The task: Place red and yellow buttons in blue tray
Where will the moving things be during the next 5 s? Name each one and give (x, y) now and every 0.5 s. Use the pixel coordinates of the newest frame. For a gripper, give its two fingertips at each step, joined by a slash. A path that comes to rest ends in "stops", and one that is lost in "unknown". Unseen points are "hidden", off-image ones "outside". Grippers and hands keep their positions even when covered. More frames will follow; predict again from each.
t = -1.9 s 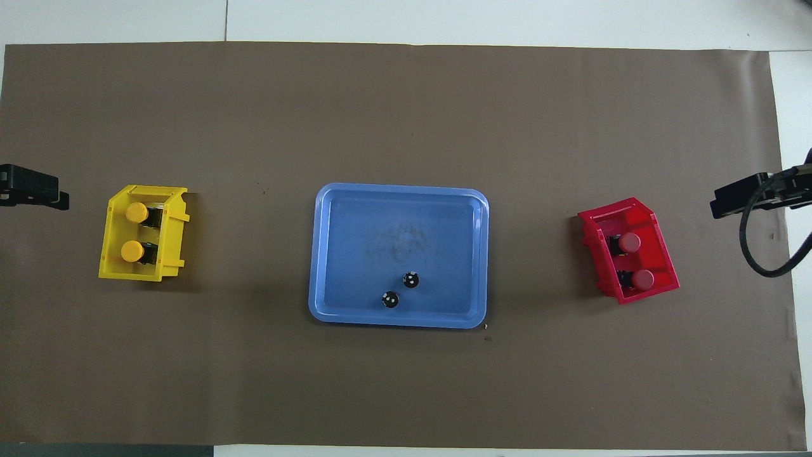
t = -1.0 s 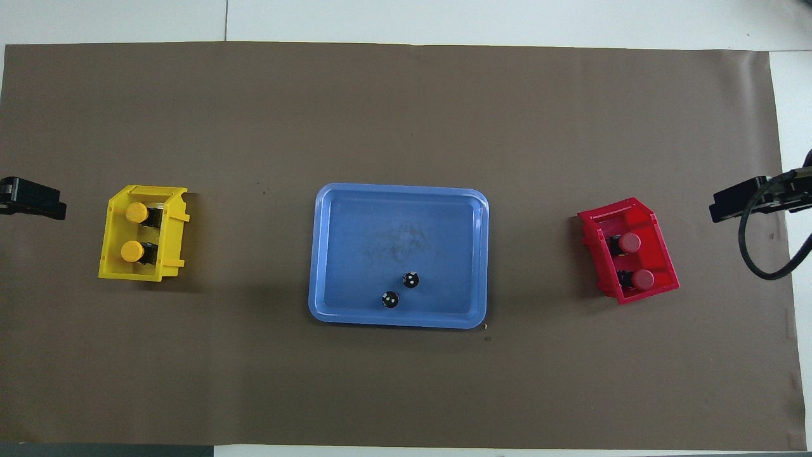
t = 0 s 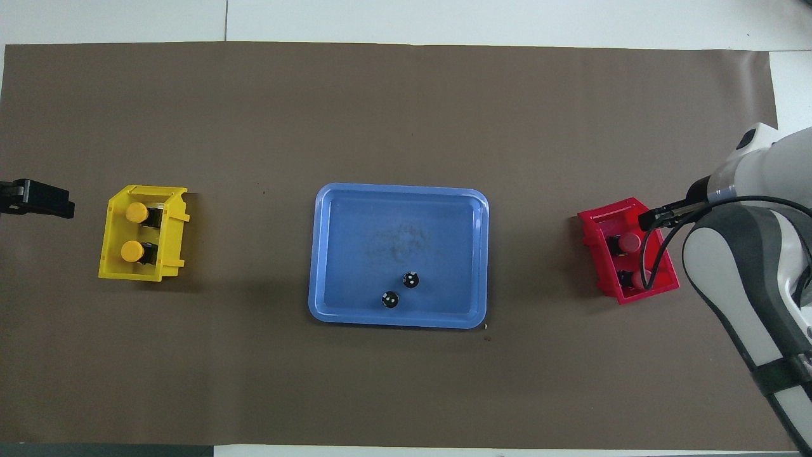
red button: (625, 242) (625, 242) (625, 242) (625, 242) (626, 241) (630, 233) (586, 201) (468, 212) (425, 219) (412, 227) (411, 228)
yellow button: (142, 215) (142, 215) (142, 215) (142, 215) (142, 215) (142, 215) (142, 215) (133, 214) (157, 206) (256, 207) (313, 214)
robot's left gripper: (65, 209)/outside (69, 203)/(4, 206) (118, 203)/(71, 204) (137, 202)/(101, 205) (152, 205)/(118, 208) (159, 207)/(126, 210) (154, 207)/(127, 210) (146, 207)/(126, 209) (107, 188)/(82, 192) (278, 197)/(254, 203) (315, 201)/(294, 206)
robot's right gripper: (675, 216)/(641, 224) (652, 223)/(621, 231) (646, 229)/(617, 238) (643, 234)/(616, 242) (639, 235)/(618, 242) (644, 223)/(624, 230) (612, 185)/(588, 189) (475, 206)/(451, 205) (436, 210)/(414, 208) (429, 222)/(404, 220) (470, 203)/(433, 200)

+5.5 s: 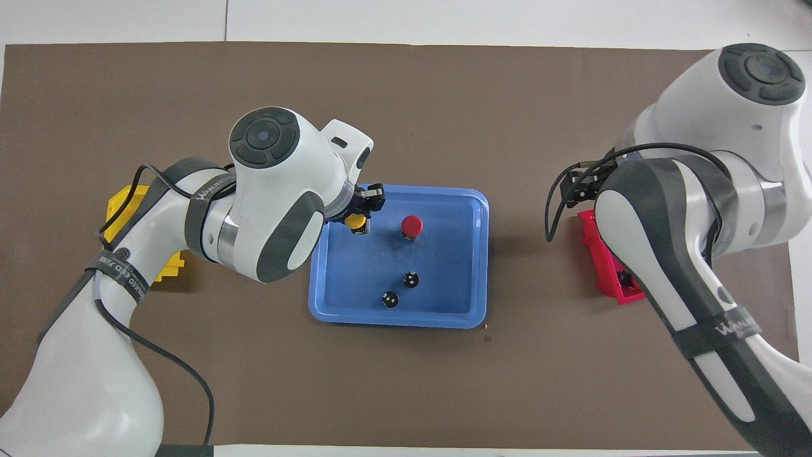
red button: (638, 279) (638, 279) (638, 279) (638, 279) (638, 279) (639, 259) (637, 233) (507, 224) (461, 229) stops
yellow button: hidden (138, 251) (138, 251) hidden (138, 251) (138, 251) (138, 251) (138, 251) (138, 251) (138, 251) (120, 237)
robot's left gripper: (366, 211)/(346, 216) (373, 209)/(353, 215) (379, 208)/(353, 217) (374, 206)/(341, 218) (219, 183)/(160, 195) (105, 207)/(54, 215) (124, 224)/(86, 231) (136, 233)/(101, 240) (143, 241)/(108, 248) (143, 245)/(117, 250) (128, 235)/(105, 239)
robot's right gripper: (617, 203)/(578, 206) (678, 246)/(645, 251) (656, 262)/(626, 269) (651, 271)/(623, 278) (648, 274)/(625, 281) (647, 273)/(628, 279) (645, 229)/(623, 233) (498, 216)/(476, 214) (473, 223)/(452, 220) (466, 232)/(446, 230) (482, 229)/(438, 223)

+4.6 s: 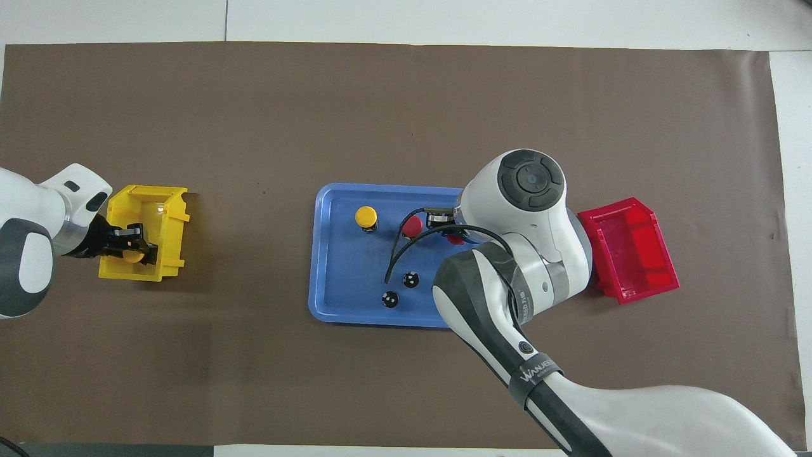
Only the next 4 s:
yellow button: (138, 251) (113, 232) (220, 229) (304, 215) (328, 220) (335, 223) stops
robot's left gripper: (143, 246)/(119, 251) (114, 225)/(89, 230) (211, 216)/(184, 222) (314, 205)/(292, 213) (338, 211)/(318, 219) (340, 214)/(320, 223) (342, 212)/(321, 223) (345, 210)/(321, 222) (304, 192)/(265, 209)
robot's right gripper: (467, 233)/(446, 230) (498, 218)/(450, 212) (651, 182)/(590, 177) outside/(749, 184) outside/(777, 193) outside/(771, 193) outside/(743, 195) (807, 194)/(735, 198) (807, 194)/(735, 198)

